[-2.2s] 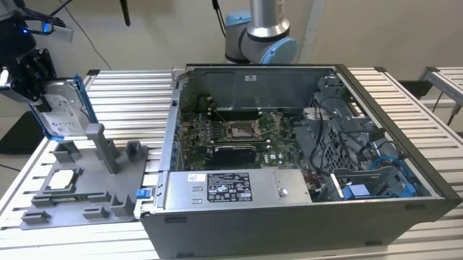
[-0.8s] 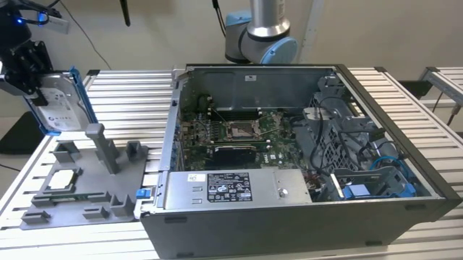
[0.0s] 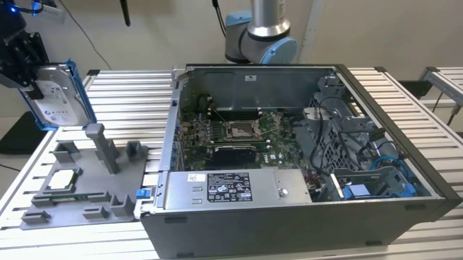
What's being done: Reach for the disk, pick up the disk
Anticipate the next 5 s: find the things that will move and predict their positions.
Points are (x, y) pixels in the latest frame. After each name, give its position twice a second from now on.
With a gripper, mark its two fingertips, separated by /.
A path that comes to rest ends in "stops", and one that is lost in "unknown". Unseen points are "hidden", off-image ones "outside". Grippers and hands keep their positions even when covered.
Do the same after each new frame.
hard disk in blue caddy: (56, 96) (54, 91) (52, 86) (50, 81) (48, 76) (43, 69) (39, 61) (35, 56) (27, 42) (20, 29) (15, 20)
gripper: (48, 101)/(48, 101) (45, 96)/(45, 96) (43, 91)/(43, 91) (42, 87)/(42, 87) (40, 81)/(40, 81) (34, 72)/(34, 72) (32, 68)/(32, 68) (29, 63)/(29, 63) (24, 54)/(24, 54) (12, 34)/(12, 34) (7, 25)/(7, 25)

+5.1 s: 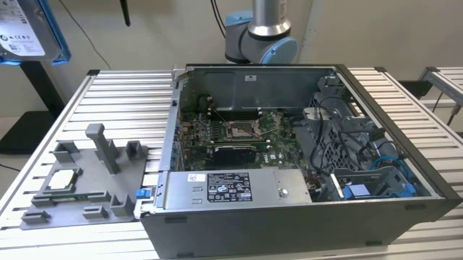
hard disk in blue caddy: (14, 19) (12, 15) (10, 12) (11, 11) (15, 11) (22, 11) (29, 11) (36, 11) (43, 11) (51, 11) (59, 11)
gripper: (7, 24)/(7, 24) (5, 21)/(5, 21) (3, 18)/(3, 18) (3, 17)/(3, 17) (9, 17)/(9, 17) (16, 17)/(16, 17) (24, 16)/(24, 16) (32, 16)/(32, 16) (40, 16)/(40, 16) (48, 16)/(48, 16) (56, 16)/(56, 16)

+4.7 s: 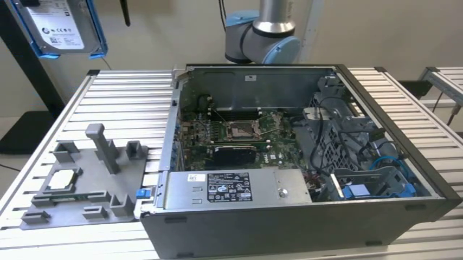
hard disk in blue caddy: (54, 11) (61, 11) (68, 11) (73, 11) (79, 11) (85, 11) (91, 11) (97, 11) (105, 11) (111, 11) (118, 11)
gripper: (51, 16)/(51, 16) (58, 16)/(58, 16) (66, 16)/(66, 16) (72, 16)/(72, 16) (78, 16)/(78, 16) (83, 16)/(83, 16) (90, 16)/(90, 16) (97, 16)/(97, 16) (104, 16)/(104, 16) (111, 16)/(111, 16) (117, 16)/(117, 16)

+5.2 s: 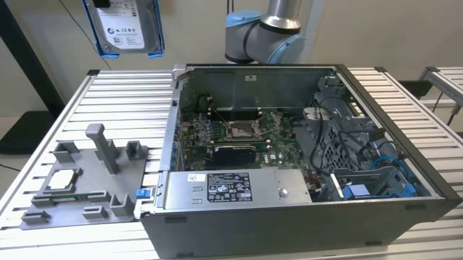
hard disk in blue caddy: (120, 11) (127, 11) (134, 11) (141, 11) (151, 11) (162, 11) (174, 11) (186, 11) (198, 11) (207, 11) (216, 11)
gripper: (120, 16)/(120, 16) (126, 16)/(126, 16) (132, 16)/(132, 16) (141, 16)/(141, 16) (151, 17)/(151, 17) (162, 17)/(162, 17) (173, 17)/(173, 17) (184, 17)/(184, 17) (194, 18)/(194, 18) (204, 18)/(204, 18) (213, 18)/(213, 18)

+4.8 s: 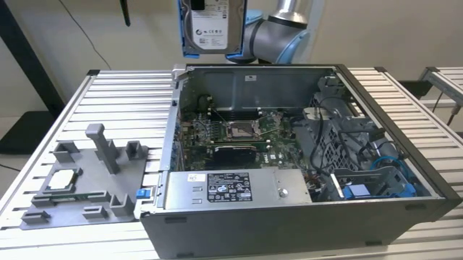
hard disk in blue caddy: (213, 11) (221, 11) (229, 11) (237, 11) (240, 11) (242, 11) (242, 12) (243, 13) (245, 15) (247, 17) (250, 20)
gripper: (210, 18)/(210, 18) (218, 18)/(218, 18) (226, 18)/(226, 18) (232, 18)/(232, 18) (236, 18)/(236, 18) (236, 18)/(236, 18) (237, 19)/(237, 19) (238, 20)/(238, 20) (239, 22)/(239, 22) (242, 26)/(242, 26) (244, 30)/(244, 30)

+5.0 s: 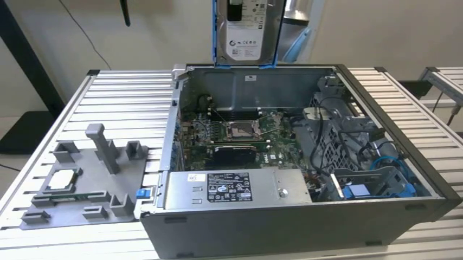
hard disk in blue caddy: (250, 20) (252, 23) (254, 26) (257, 29) (260, 32) (264, 35) (269, 40) (276, 44) (282, 49) (289, 53) (296, 58)
gripper: (244, 30)/(244, 30) (246, 33)/(246, 33) (248, 37)/(248, 37) (251, 41)/(251, 41) (254, 45)/(254, 45) (258, 50)/(258, 50) (262, 54)/(262, 54) (269, 60)/(269, 60) (274, 66)/(274, 66) (279, 70)/(279, 70) (286, 74)/(286, 74)

